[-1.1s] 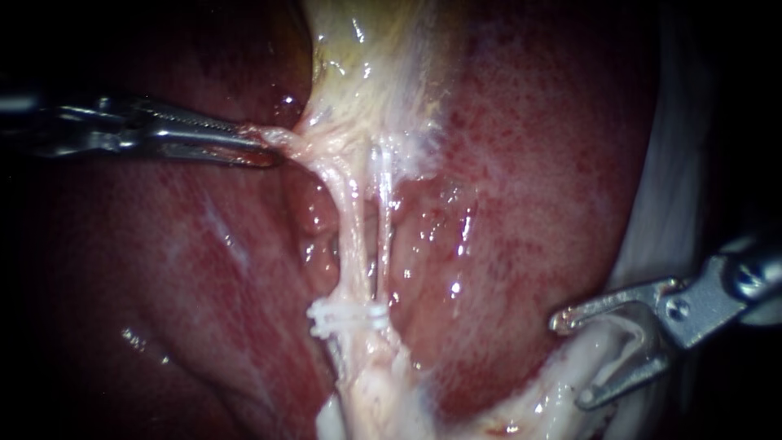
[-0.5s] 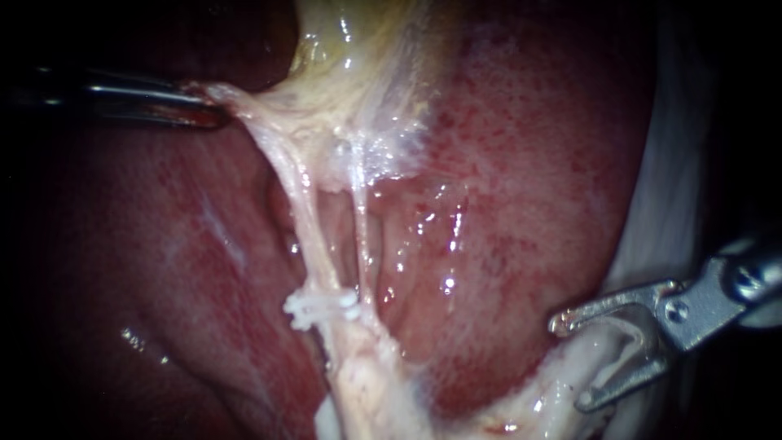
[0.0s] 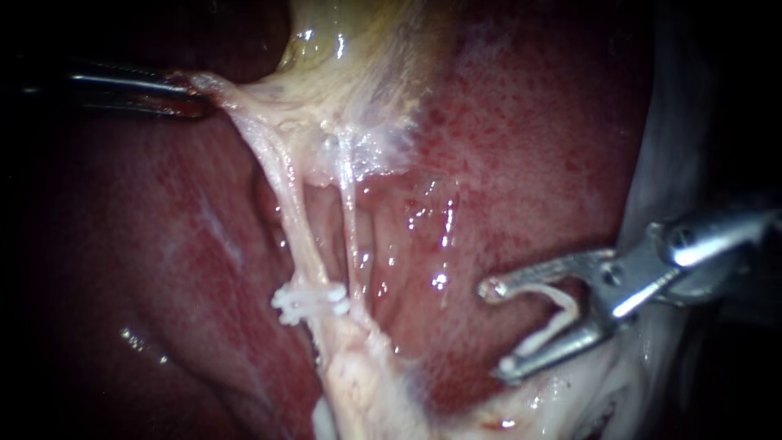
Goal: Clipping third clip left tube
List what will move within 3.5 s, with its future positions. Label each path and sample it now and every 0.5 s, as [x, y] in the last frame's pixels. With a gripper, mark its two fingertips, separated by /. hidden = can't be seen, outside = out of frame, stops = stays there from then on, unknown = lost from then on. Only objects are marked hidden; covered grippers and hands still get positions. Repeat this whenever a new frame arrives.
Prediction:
white surgical clip: [541, 323] [476, 296] [411, 269] [352, 249] [318, 252] [295, 235] [286, 232] [283, 228]
right gripper: [486, 290]/[503, 372] [430, 267]/[437, 338] [374, 244]/[370, 305] [322, 228]/[309, 280] [287, 232]/[272, 280] [261, 217]/[242, 262] [248, 221]/[234, 251] [242, 222]/[235, 237]

